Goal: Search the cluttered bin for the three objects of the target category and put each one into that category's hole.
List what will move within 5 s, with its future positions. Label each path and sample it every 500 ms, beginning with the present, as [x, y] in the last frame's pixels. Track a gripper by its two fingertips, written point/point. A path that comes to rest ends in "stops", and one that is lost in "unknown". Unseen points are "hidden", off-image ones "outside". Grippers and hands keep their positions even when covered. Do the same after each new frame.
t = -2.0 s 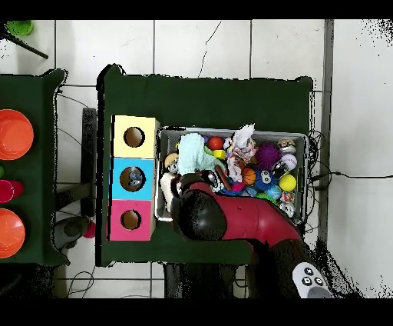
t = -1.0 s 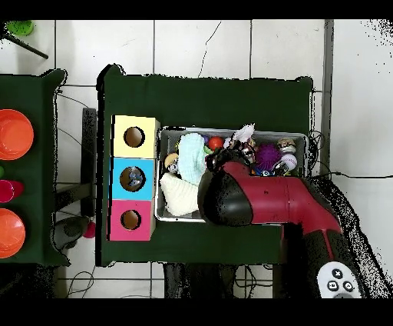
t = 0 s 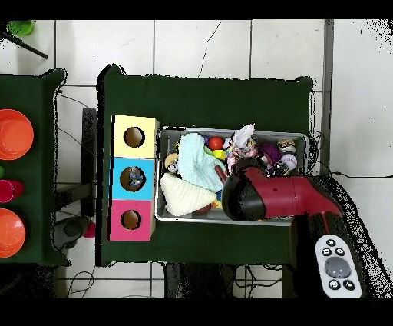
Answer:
gripper: [249, 155]/[261, 149] [248, 167]/[259, 162] [241, 187]/[252, 182] [242, 202]/[252, 198] [243, 200]/[253, 195] [245, 186]/[256, 182] [241, 191]/[251, 188] [238, 191]/[248, 188] [238, 191]/[248, 188] [243, 191]/[253, 186] [246, 197]/[255, 191]

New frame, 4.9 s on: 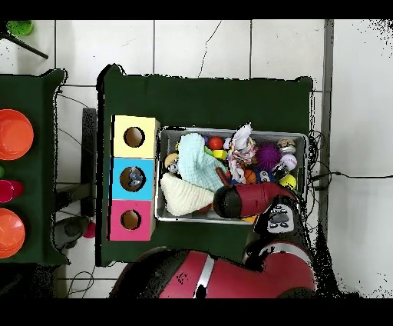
small blue-grey plush toy: hidden hidden hidden hidden hidden hidden hidden [242, 202] [232, 201] [224, 198] [209, 197]
gripper: [245, 195]/[254, 189] [249, 200]/[258, 194] [255, 197]/[256, 196] [258, 195]/[258, 195] [261, 197]/[261, 197] [258, 194]/[258, 194] [256, 185]/[256, 185] [252, 178]/[252, 178] [238, 180]/[238, 180] [229, 177]/[229, 177] [211, 175]/[211, 175]

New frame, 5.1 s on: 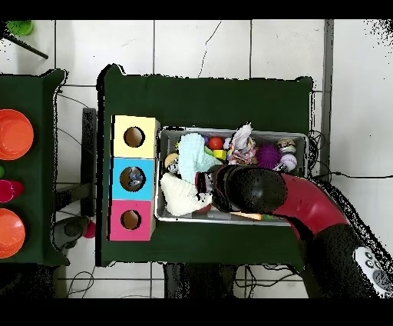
small blue-grey plush toy: [205, 197] [168, 197] hidden hidden hidden hidden [130, 189] [123, 188] [113, 189] hidden hidden
gripper: [207, 175]/[207, 175] [167, 175]/[167, 175] [138, 176]/[138, 176] [129, 183]/[129, 183] [133, 189]/[133, 189] [138, 178]/[138, 178] [140, 170]/[140, 170] [130, 169]/[130, 169] [119, 171]/[124, 171] [110, 174]/[124, 171] [110, 175]/[124, 173]

